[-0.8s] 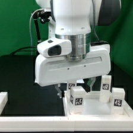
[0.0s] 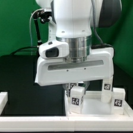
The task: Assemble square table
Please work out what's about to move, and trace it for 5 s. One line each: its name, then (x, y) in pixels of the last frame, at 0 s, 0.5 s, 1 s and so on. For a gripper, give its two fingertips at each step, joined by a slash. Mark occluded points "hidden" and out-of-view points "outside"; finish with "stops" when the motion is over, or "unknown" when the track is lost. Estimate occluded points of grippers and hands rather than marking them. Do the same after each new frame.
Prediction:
gripper: (71, 96)/(80, 95) (77, 96)/(77, 96) (77, 96)/(79, 96) (73, 88)/(93, 86) (68, 98)/(86, 91) (66, 101)/(81, 93) (70, 98)/(79, 95) (72, 97)/(83, 97) (74, 96)/(83, 98) (81, 96)/(83, 101) (79, 95)/(93, 101)

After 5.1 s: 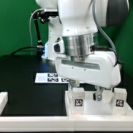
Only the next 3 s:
gripper: (79, 94)/(95, 100) (68, 97)/(91, 99) (73, 99)/(88, 99) (75, 98)/(84, 100) (80, 97)/(82, 101) (81, 97)/(79, 102) (82, 96)/(78, 103)

